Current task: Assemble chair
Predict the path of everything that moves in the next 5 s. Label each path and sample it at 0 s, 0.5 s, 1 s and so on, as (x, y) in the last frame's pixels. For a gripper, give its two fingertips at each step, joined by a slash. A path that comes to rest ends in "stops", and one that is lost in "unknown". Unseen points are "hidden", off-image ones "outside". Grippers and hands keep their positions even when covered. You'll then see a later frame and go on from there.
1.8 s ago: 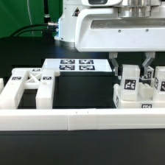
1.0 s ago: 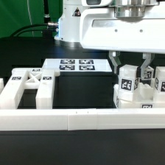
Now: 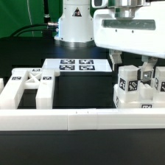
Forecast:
gripper: (121, 73)/(142, 79) (115, 73)/(147, 77) (111, 75)/(147, 76) (110, 76)/(144, 74) (114, 76)/(139, 74) (120, 76)/(135, 76) (121, 75)/(137, 77) (126, 74)/(137, 78) (129, 74)/(135, 78) (123, 73)/(143, 79) (118, 73)/(149, 78)

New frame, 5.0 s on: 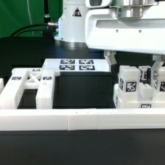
gripper: (118, 73)/(149, 78) (115, 75)/(151, 77) (112, 77)/(147, 76) (121, 77)/(136, 76) (121, 76)/(137, 77) (124, 75)/(136, 78) (125, 74)/(135, 78) (110, 71)/(140, 77) (106, 72)/(142, 75) (107, 73)/(143, 74) (110, 75)/(142, 75)

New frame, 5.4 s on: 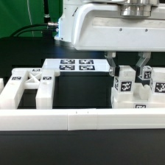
white chair leg: (125, 84) (121, 84) (118, 84) (117, 84) (117, 84) (117, 84) (117, 84) (117, 84) (117, 84) (116, 82) (115, 73)
white chair leg: (158, 85) (156, 86) (155, 88) (154, 88) (154, 88) (154, 88) (154, 88) (154, 88) (154, 88) (154, 86) (153, 78)
white chair seat: (139, 98) (137, 98) (135, 99) (134, 99) (134, 99) (134, 99) (134, 99) (134, 99) (134, 99) (133, 97) (131, 90)
gripper: (118, 75)/(133, 75) (117, 74)/(133, 76) (111, 73)/(127, 76) (102, 67)/(134, 72) (101, 66)/(134, 71) (101, 68)/(134, 73) (103, 79)/(134, 83) (101, 89)/(132, 94) (99, 97)/(129, 102) (109, 98)/(119, 100) (112, 94)/(114, 94)

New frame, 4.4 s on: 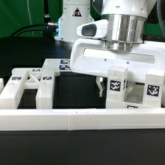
white chair leg: (117, 84) (115, 75) (113, 66) (109, 63) (101, 70) (93, 77) (86, 85) (85, 89) stops
white chair leg: (154, 88) (153, 79) (153, 71) (148, 68) (139, 74) (129, 80) (119, 90) (113, 95) stops
white chair seat: (134, 99) (132, 91) (130, 84) (125, 78) (118, 75) (110, 72) (106, 73) (108, 73) (109, 72) stops
gripper: (106, 98)/(123, 101) (112, 97)/(114, 97) (100, 76)/(102, 76) (97, 74)/(98, 74) (89, 69)/(90, 69) (81, 67)/(83, 67) (80, 68)/(81, 68) (69, 68)/(93, 70) (52, 65)/(83, 67) (46, 63)/(79, 65) (28, 73)/(61, 72)

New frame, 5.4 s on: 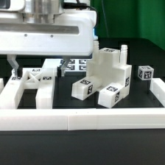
white chair back frame: (30, 87) (30, 87) (30, 87) (30, 87) (30, 87) (30, 87) (32, 85) (36, 69) (41, 53) (45, 37) (65, 36)
gripper: (22, 75)/(56, 75) (25, 84)/(58, 83) (25, 86)/(57, 85) (29, 94)/(60, 92) (31, 97)/(61, 95) (38, 97)/(53, 96) (39, 93)/(53, 93) (42, 60)/(56, 60) (47, 51)/(61, 51) (52, 40)/(65, 41) (89, 32)/(102, 33)

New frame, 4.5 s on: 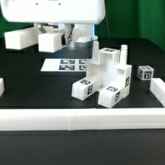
white chair back frame: (45, 37) (65, 36) (84, 34) (101, 33) (106, 34) (110, 37) (112, 38) (113, 42) (113, 46) (112, 48) (113, 50)
gripper: (52, 40)/(65, 41) (89, 32)/(102, 33) (91, 40)/(104, 41) (100, 37)/(112, 38) (107, 40)/(119, 41) (111, 42)/(124, 43) (111, 41)/(124, 42) (114, 47)/(127, 48) (113, 50)/(126, 51) (114, 54)/(127, 55) (117, 55)/(130, 55)

